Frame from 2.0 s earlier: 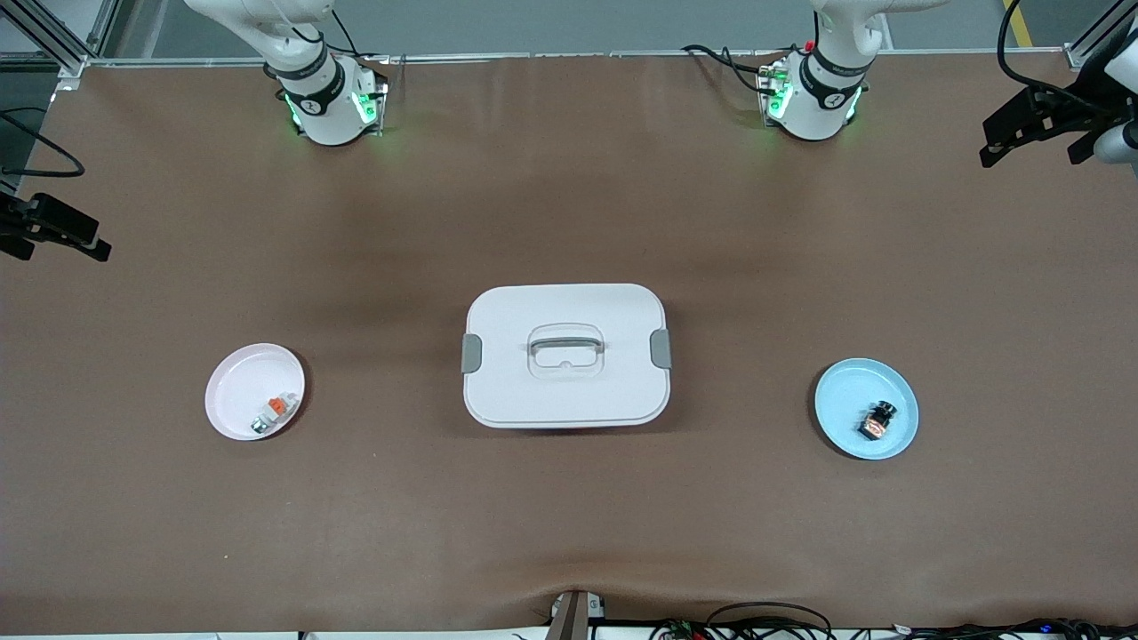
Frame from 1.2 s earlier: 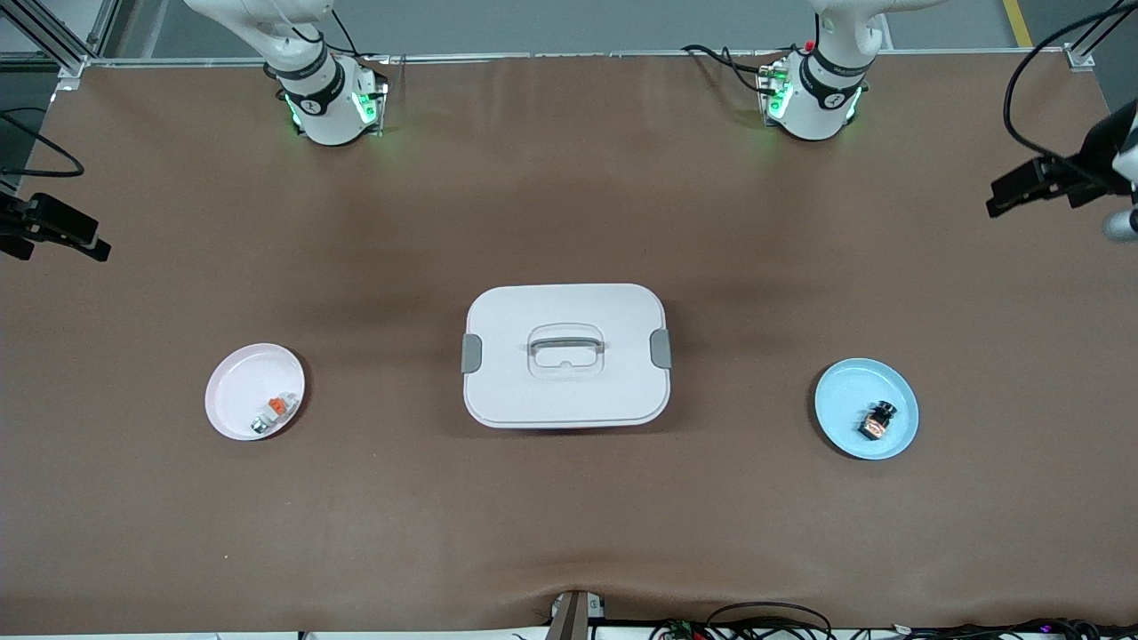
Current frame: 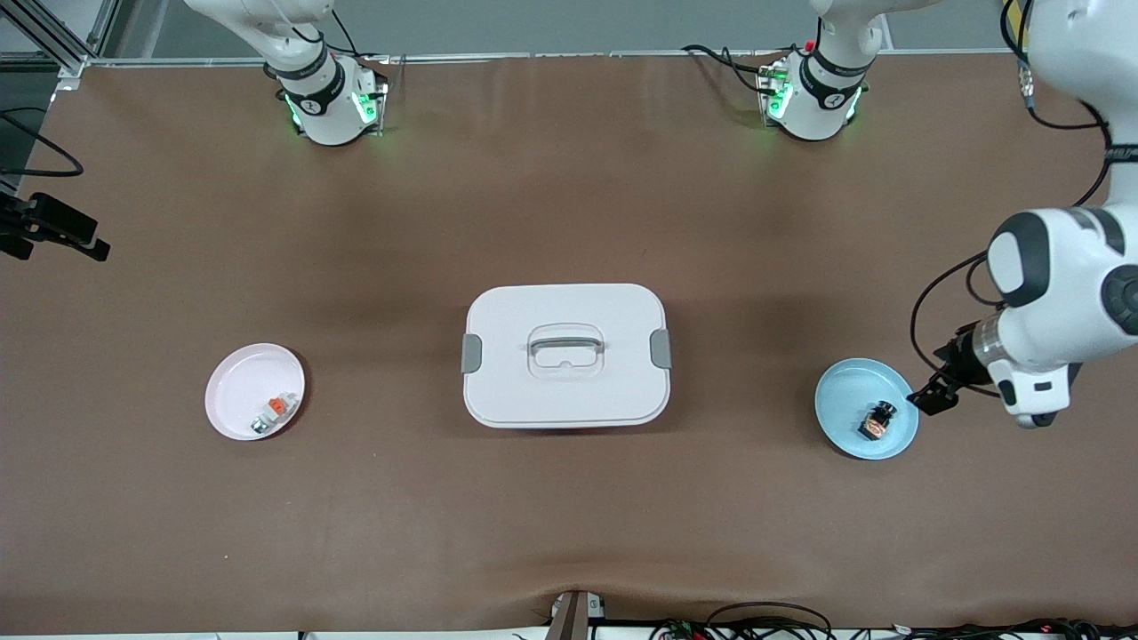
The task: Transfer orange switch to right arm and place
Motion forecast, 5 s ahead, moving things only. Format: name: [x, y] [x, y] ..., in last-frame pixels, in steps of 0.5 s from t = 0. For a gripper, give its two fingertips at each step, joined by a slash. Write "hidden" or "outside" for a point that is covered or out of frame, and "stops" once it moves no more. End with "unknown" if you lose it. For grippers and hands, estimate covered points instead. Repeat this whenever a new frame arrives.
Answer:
black and orange switch: [877, 420] [877, 420] [877, 420] [877, 420] [877, 420] [875, 421] [869, 411] [861, 388] [755, 335] [641, 279] [583, 266]
robot's left gripper: [913, 401]/[936, 359] [893, 420]/[913, 377] [889, 430]/[911, 388] [883, 447]/[903, 406] [874, 446]/[894, 406] [867, 443]/[887, 404] [868, 431]/[884, 401] [861, 401]/[880, 367] [742, 370]/[756, 330] [624, 296]/[640, 253] [550, 264]/[567, 219]

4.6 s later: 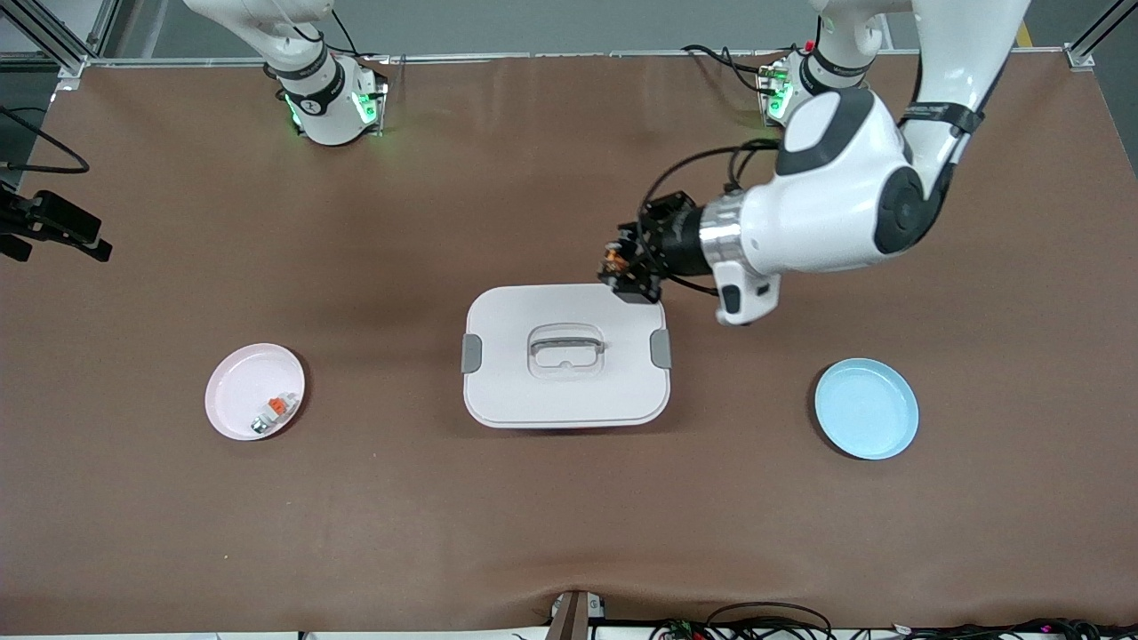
black and orange switch: [612, 265] [574, 266] [550, 274] [538, 284] stops
robot's left gripper: [601, 277]/[618, 235] [547, 272]/[562, 226] [540, 280]/[553, 233] [530, 306]/[536, 258] [524, 302]/[528, 255] stops
robot's right gripper: [31, 254]/[106, 255] [48, 257]/[121, 256] [79, 257]/[145, 253] [172, 258]/[220, 258] [284, 265]/[328, 270] [383, 259]/[424, 260] [466, 276]/[501, 277] [479, 281]/[514, 282] [504, 268]/[539, 262] [512, 267]/[549, 259] [511, 279]/[549, 270]

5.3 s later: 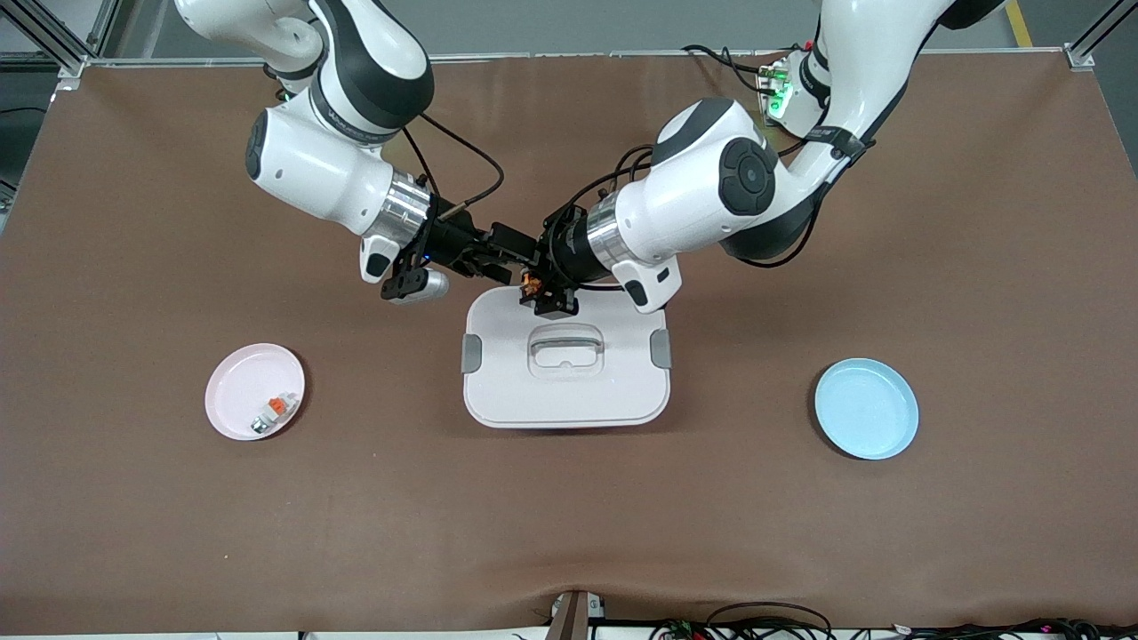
black and orange switch: [530, 286] [528, 285] [526, 284] [526, 286] [528, 288] [503, 293] [428, 304] [333, 326] [260, 346] [233, 370] [229, 379]
robot's left gripper: [522, 301]/[527, 256] [518, 297]/[523, 252] [519, 298]/[524, 254] [520, 302]/[525, 254] [549, 323]/[554, 262] [636, 339]/[654, 282] [787, 351]/[821, 307] [861, 354]/[913, 320] [979, 306]/[1054, 290] [979, 253]/[1059, 241] [977, 244]/[1056, 232]
robot's right gripper: [512, 279]/[549, 270] [517, 279]/[550, 271] [533, 278]/[547, 274] [533, 279]/[547, 275] [534, 279]/[548, 275] [505, 287]/[521, 278] [423, 300]/[439, 286] [318, 332]/[330, 313] [246, 356]/[255, 337] [220, 380]/[227, 361] [218, 390]/[225, 372]

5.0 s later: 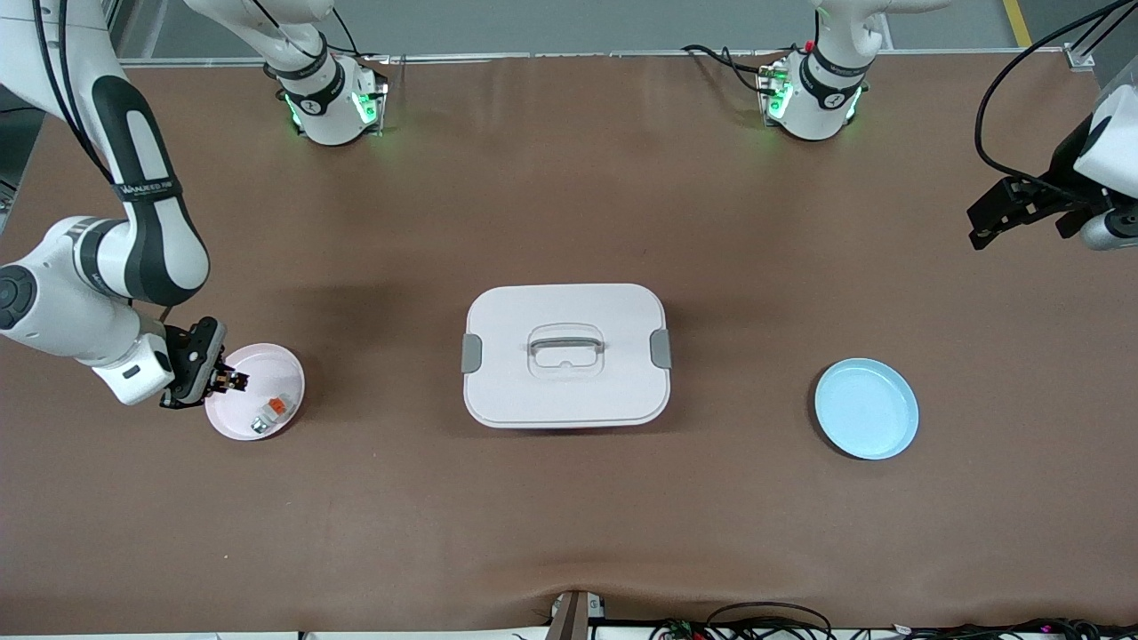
robot's right gripper: [218, 390]/[226, 372] [214, 393]/[221, 376] [228, 388]/[235, 371] [238, 388]/[245, 372] [243, 392]/[254, 367] [236, 398]/[254, 354] [205, 397]/[231, 352] [135, 374]/[184, 343] [80, 353]/[149, 346] [61, 332]/[131, 335] [25, 311]/[98, 318]

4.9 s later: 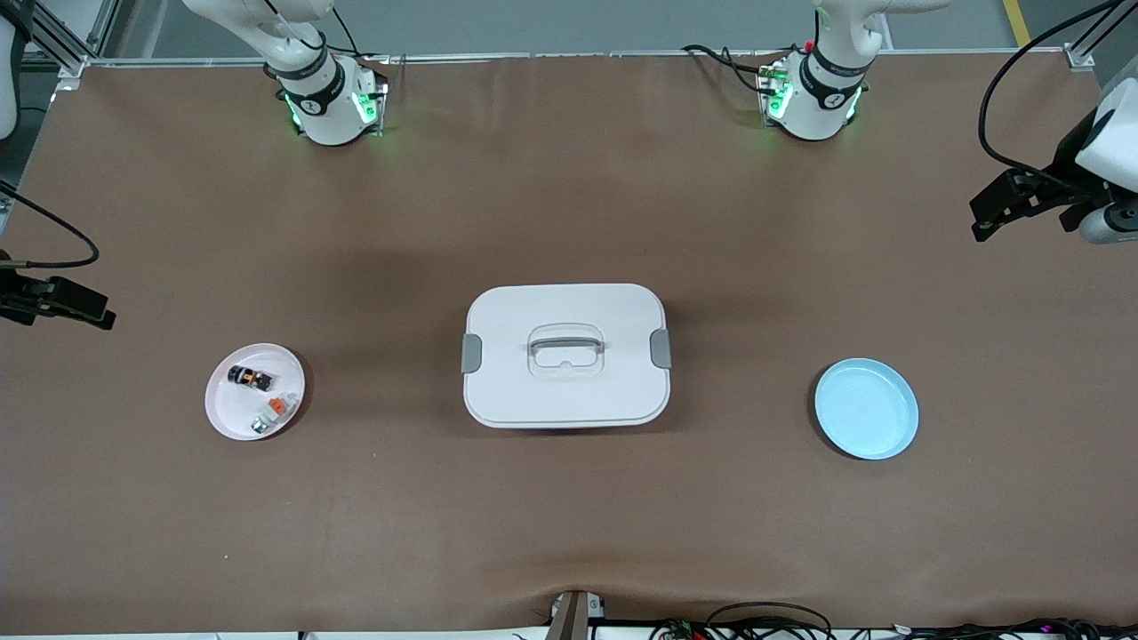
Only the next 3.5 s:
robot's left gripper: [979, 235]/[1059, 226] [979, 235]/[1059, 225] [978, 234]/[1058, 225] [943, 222]/[1024, 217] [948, 220]/[1030, 214] [955, 215]/[1038, 209] [949, 208]/[1030, 204] [943, 200]/[1022, 197]
robot's right gripper: [34, 317]/[107, 322] [7, 283]/[81, 294] [21, 256]/[94, 266] [36, 242]/[107, 252] [32, 233]/[103, 243] [28, 223]/[102, 229] [40, 215]/[112, 224] [46, 212]/[118, 219]

